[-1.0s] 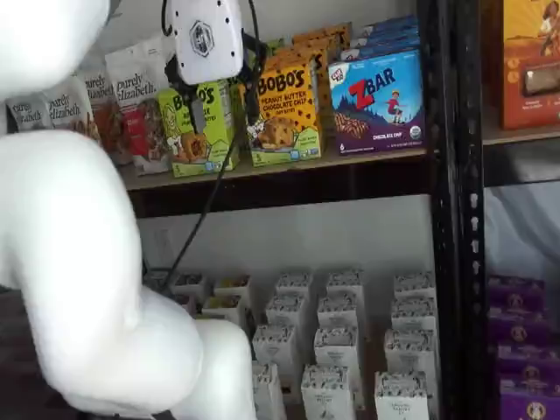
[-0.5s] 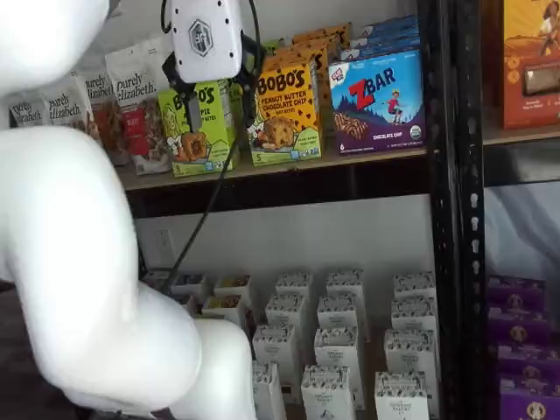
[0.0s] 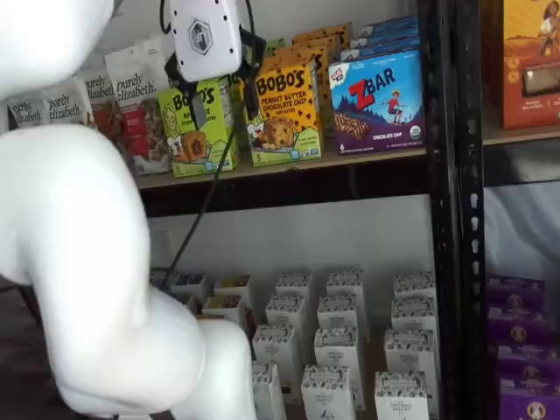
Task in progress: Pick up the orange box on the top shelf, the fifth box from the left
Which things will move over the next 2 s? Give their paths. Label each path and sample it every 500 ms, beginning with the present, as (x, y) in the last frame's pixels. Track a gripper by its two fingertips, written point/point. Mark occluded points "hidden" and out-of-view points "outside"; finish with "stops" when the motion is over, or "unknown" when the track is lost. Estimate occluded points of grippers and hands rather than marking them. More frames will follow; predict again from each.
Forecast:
gripper: (206, 123)/(254, 115) (203, 112)/(249, 106) (215, 109)/(257, 93) (228, 92)/(270, 75) (237, 83)/(279, 72)

